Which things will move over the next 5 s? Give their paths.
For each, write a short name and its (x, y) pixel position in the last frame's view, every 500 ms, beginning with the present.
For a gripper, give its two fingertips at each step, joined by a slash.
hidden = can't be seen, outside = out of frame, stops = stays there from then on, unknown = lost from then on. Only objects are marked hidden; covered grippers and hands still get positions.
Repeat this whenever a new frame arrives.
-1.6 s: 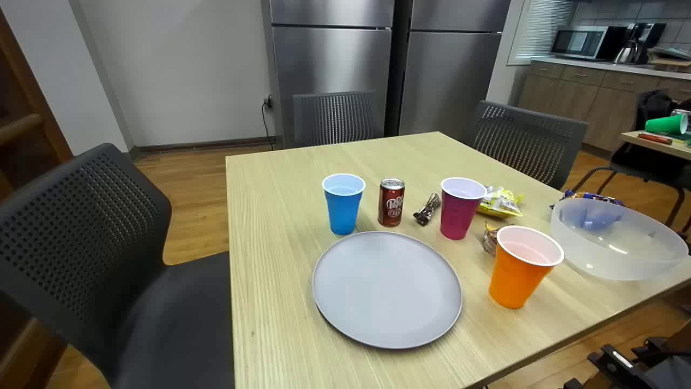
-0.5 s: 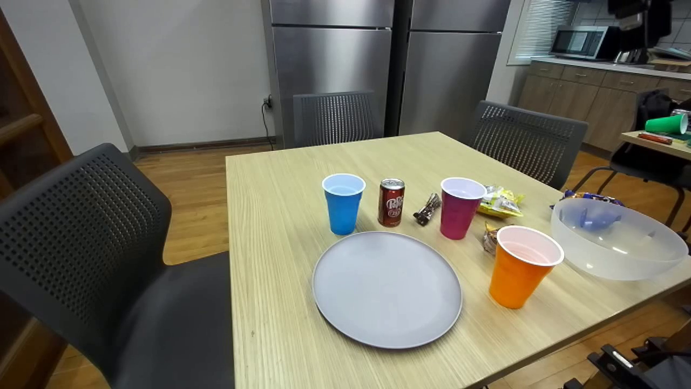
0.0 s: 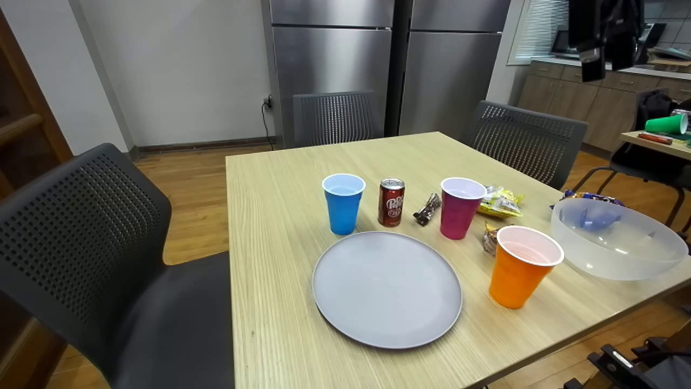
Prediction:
gripper: (619, 69)/(597, 79) (585, 94)/(558, 105) (554, 115)/(522, 127) (535, 135)/(500, 147) (527, 148)/(490, 160) (525, 157)/(486, 169) (527, 166)/(487, 177) (525, 171)/(486, 182) (518, 176)/(479, 184) (509, 188)/(470, 193) (500, 200)/(468, 203)

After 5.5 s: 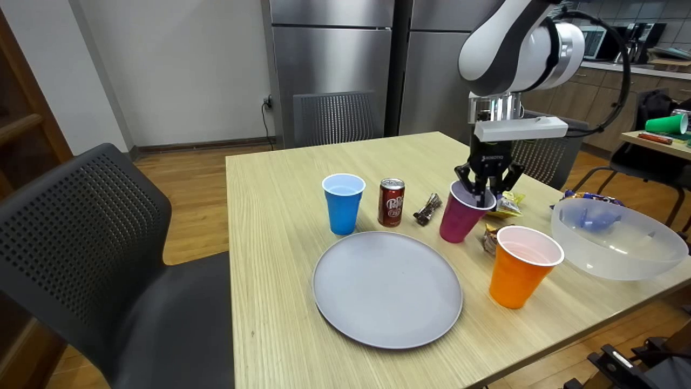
purple plastic cup: (465, 211) (469, 212) (470, 212) (459, 213) (434, 223) (409, 239) (385, 256) (363, 273) (366, 279) stops
gripper: (492, 211)/(481, 212) (490, 211)/(487, 211) (491, 211)/(489, 211) (479, 209)/(476, 209) (455, 218)/(453, 218) (426, 234)/(423, 235) (402, 253)/(400, 255) (386, 264)/(383, 265) (383, 264)/(374, 267) (391, 245)/(356, 258) (394, 213)/(347, 224)

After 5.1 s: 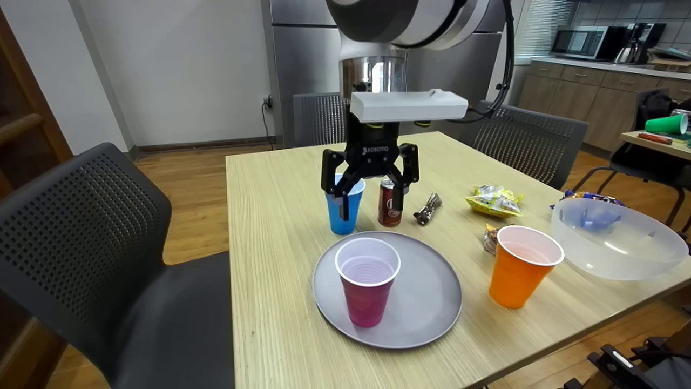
gripper: (395, 209)/(347, 219) (394, 195)/(344, 198) (388, 186)/(339, 181) (390, 194)/(344, 184) (388, 194)/(346, 183) (382, 197)/(343, 184) (378, 204)/(341, 191) (366, 206)/(350, 201) (357, 203)/(355, 202) (349, 197)/(347, 196) (356, 195)/(354, 194)

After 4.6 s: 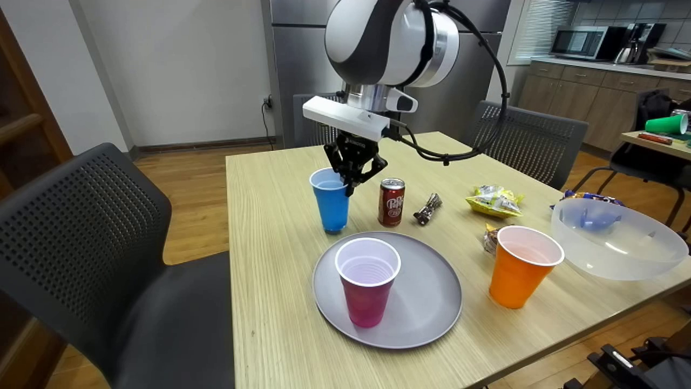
blue plastic cup: (331, 199) (343, 199) (353, 209) (363, 220) (374, 231) (376, 232) stops
gripper: (348, 195)/(346, 195) (360, 195)/(358, 195) (382, 209)/(380, 208) (392, 222)/(390, 222) (397, 227)/(388, 224) (412, 222)/(375, 212) (439, 212)/(387, 199) (476, 212)/(421, 200) (526, 213)/(466, 200) (585, 222)/(518, 208) (613, 222)/(545, 214)

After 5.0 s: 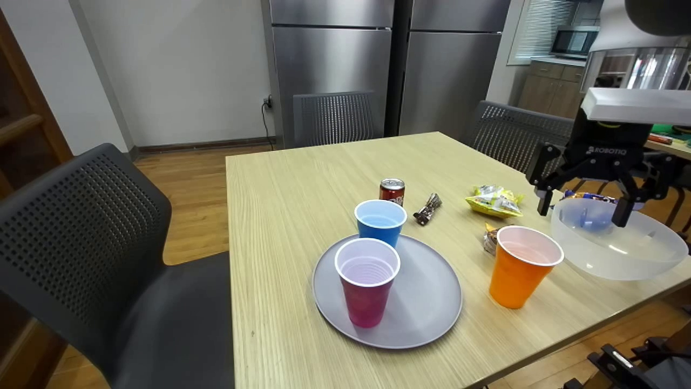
orange plastic cup: (524, 266) (524, 266) (524, 266) (524, 266) (522, 264) (519, 260) (515, 255) (504, 242) (485, 241) (465, 247) (444, 253)
gripper: (613, 222)/(545, 214) (628, 244)/(557, 239) (624, 258)/(554, 254) (602, 260)/(538, 255) (564, 262)/(539, 259) (548, 257)/(545, 257) (545, 248)/(542, 248) (534, 233)/(530, 233) (516, 233)/(512, 233) (494, 238)/(491, 238) (472, 244)/(469, 244)

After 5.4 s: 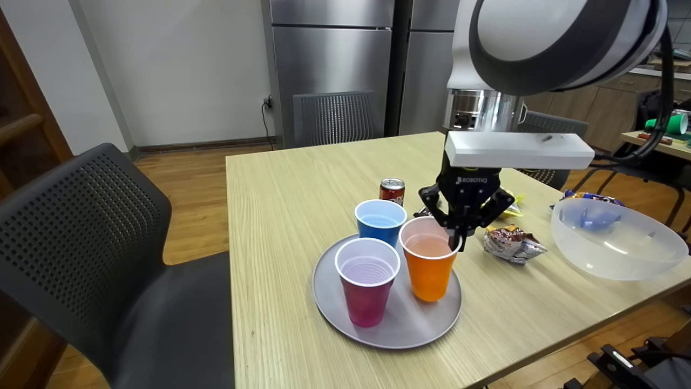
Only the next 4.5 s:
gripper: (457, 248)/(454, 248) (449, 248)/(445, 248) (463, 245)/(432, 245) (476, 232)/(423, 232) (481, 211)/(428, 208) (489, 200)/(436, 194) (502, 183)/(451, 174) (512, 167)/(465, 159) (513, 160)/(469, 152) (508, 163)/(468, 156)

